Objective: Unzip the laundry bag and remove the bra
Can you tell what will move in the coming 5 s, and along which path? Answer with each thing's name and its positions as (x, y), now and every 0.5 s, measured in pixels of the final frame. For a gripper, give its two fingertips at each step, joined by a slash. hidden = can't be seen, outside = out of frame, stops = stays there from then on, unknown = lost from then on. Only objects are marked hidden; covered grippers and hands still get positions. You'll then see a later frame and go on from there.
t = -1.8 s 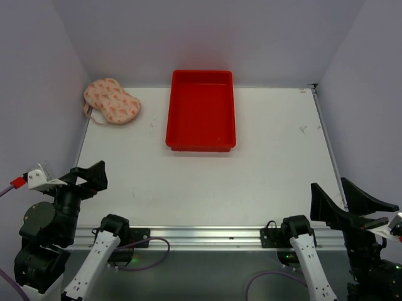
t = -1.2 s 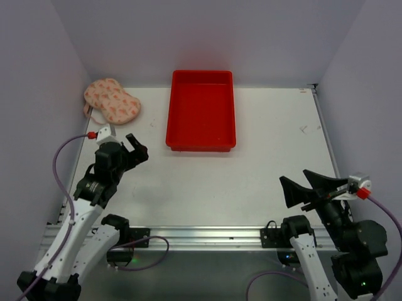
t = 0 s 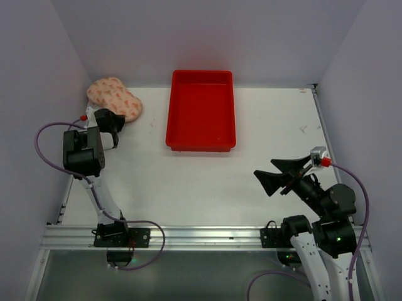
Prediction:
peach patterned mesh laundry bag: (114, 100) (135, 102) (180, 131) (230, 188) (223, 185) (218, 182) (209, 184) (197, 186) (198, 185) (198, 184) (195, 182)
robot's left gripper: (123, 116)/(123, 116) (137, 122)/(137, 122) (161, 152)/(161, 152) (199, 191)/(199, 192) (178, 173)/(197, 176) (187, 183)/(200, 182) (167, 175)/(180, 171) (152, 160)/(171, 153) (164, 184)/(180, 178) (172, 186)/(190, 181) (169, 180)/(186, 173)
robot's right gripper: (256, 171)/(271, 161) (249, 167)/(262, 159) (254, 169)/(269, 159) (254, 169)/(269, 160) (248, 172)/(262, 168) (231, 175)/(245, 174) (203, 199)/(218, 195) (171, 182)/(186, 180) (184, 168)/(200, 166) (220, 175)/(237, 174) (221, 180)/(237, 179)

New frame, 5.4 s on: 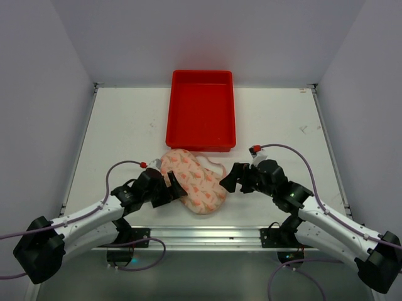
peach patterned mesh laundry bag: (193, 181) (198, 180) (206, 175) (211, 171) (211, 170) (210, 170) (208, 172) (199, 183) (194, 183) (186, 181) (176, 184)
robot's left gripper: (170, 200)/(186, 193) (191, 195)/(192, 194) (206, 180)/(206, 180) (209, 176)/(209, 176) (209, 175)/(209, 175) (210, 175)/(210, 175) (209, 176)/(209, 176) (192, 195)/(192, 195) (183, 195)/(186, 194) (173, 194)/(188, 189) (170, 201)/(185, 195)
robot's right gripper: (221, 182)/(237, 181) (220, 183)/(235, 180) (225, 192)/(235, 188) (225, 196)/(232, 194) (223, 190)/(230, 188) (221, 187)/(226, 186) (226, 186)/(226, 186) (232, 199)/(232, 199) (221, 210)/(221, 210) (202, 207)/(202, 207) (197, 206)/(197, 206)

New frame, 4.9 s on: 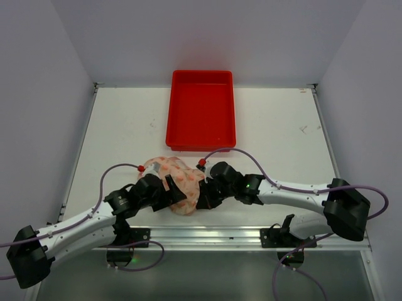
peach patterned mesh laundry bag: (175, 184) (184, 179) (185, 176) (181, 173) (180, 172) (186, 178) (192, 186) (188, 188) (189, 186) (199, 184) (201, 187)
robot's left gripper: (171, 203)/(186, 197) (175, 182)/(192, 185) (175, 174)/(191, 182) (193, 187)/(205, 197) (199, 192)/(199, 192) (199, 198)/(201, 199) (195, 187)/(212, 198) (194, 197)/(208, 206) (204, 205)/(204, 206) (203, 205)/(203, 205) (190, 193)/(202, 200)
robot's right gripper: (197, 207)/(197, 207) (203, 201)/(203, 201) (207, 196)/(207, 196) (207, 195)/(207, 195) (208, 193)/(208, 193) (232, 178)/(232, 178) (219, 205)/(219, 205) (212, 208)/(212, 208) (212, 207)/(212, 207) (226, 187)/(226, 187) (218, 199)/(218, 199)

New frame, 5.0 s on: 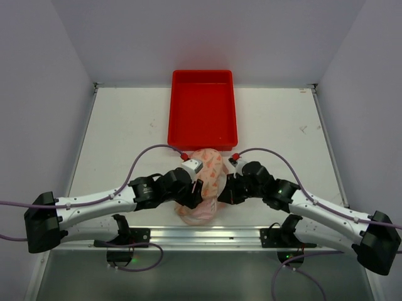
peach patterned mesh laundry bag: (201, 187) (202, 188) (200, 188) (202, 189) (205, 187) (199, 179) (197, 177) (197, 176) (198, 176) (206, 178) (198, 180)
pink bra: (201, 191) (201, 192) (200, 191) (203, 192) (204, 190) (197, 182) (196, 179) (196, 178) (197, 179) (204, 182) (197, 183)
robot's left gripper: (190, 193)/(202, 200) (189, 191)/(206, 201) (195, 195)/(207, 202) (199, 201)/(199, 201) (190, 195)/(191, 195) (184, 176)/(202, 183) (200, 185)/(216, 194) (204, 187)/(216, 193) (207, 192)/(207, 192) (196, 197)/(196, 197) (183, 191)/(198, 198)
robot's right gripper: (218, 199)/(218, 199) (212, 205)/(212, 205) (211, 204)/(211, 204) (223, 183)/(223, 183) (239, 173)/(239, 173) (224, 198)/(224, 198) (220, 197)/(220, 197) (219, 196)/(219, 196) (227, 190)/(227, 190) (245, 180)/(245, 180) (233, 190)/(233, 190)

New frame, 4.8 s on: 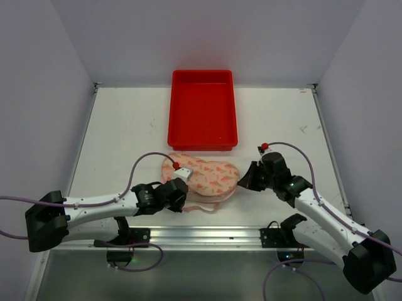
peach patterned mesh laundry bag: (201, 179) (192, 180) (190, 179) (191, 181) (193, 185) (191, 188) (193, 189) (198, 190) stops
pink bra: (200, 182) (192, 183) (190, 182) (192, 184) (194, 189) (192, 191) (194, 193) (198, 194) stops
robot's left gripper: (182, 202)/(184, 203) (203, 179)/(219, 190) (213, 192)/(217, 196) (213, 198)/(213, 198) (210, 204)/(210, 204) (202, 212)/(202, 212) (201, 210)/(201, 210) (198, 174)/(217, 184) (167, 152)/(187, 150) (132, 154)/(150, 147) (115, 158)/(136, 150)
robot's right gripper: (239, 183)/(239, 183) (226, 196)/(226, 196) (226, 195)/(226, 195) (234, 185)/(234, 185) (233, 190)/(233, 190) (231, 191)/(231, 191) (231, 193)/(231, 193) (231, 203)/(237, 203) (215, 182)/(227, 178) (177, 185)/(188, 176) (178, 189)/(183, 184)

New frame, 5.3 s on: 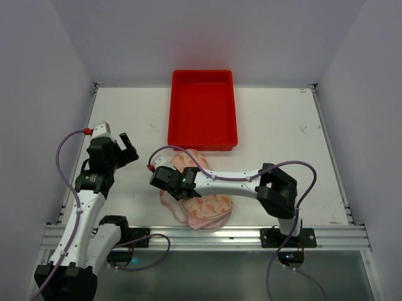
peach patterned mesh laundry bag: (198, 188) (198, 188) (200, 189) (207, 188) (215, 189) (222, 191) (222, 191) (222, 191) (222, 191) (224, 188) (225, 186)
robot's left gripper: (113, 158)/(134, 150) (114, 158)/(135, 150) (132, 157)/(151, 152) (143, 159)/(161, 156) (142, 157)/(160, 156) (136, 158)/(155, 156) (133, 158)/(153, 156) stops
robot's right gripper: (178, 190)/(183, 185) (181, 188)/(181, 188) (214, 162)/(214, 162) (245, 173)/(245, 173) (253, 164)/(269, 168) (219, 187)/(233, 179) (198, 230)/(206, 212) (190, 233)/(198, 212) (190, 232)/(196, 215) (195, 217)/(195, 217) (198, 215)/(198, 215)

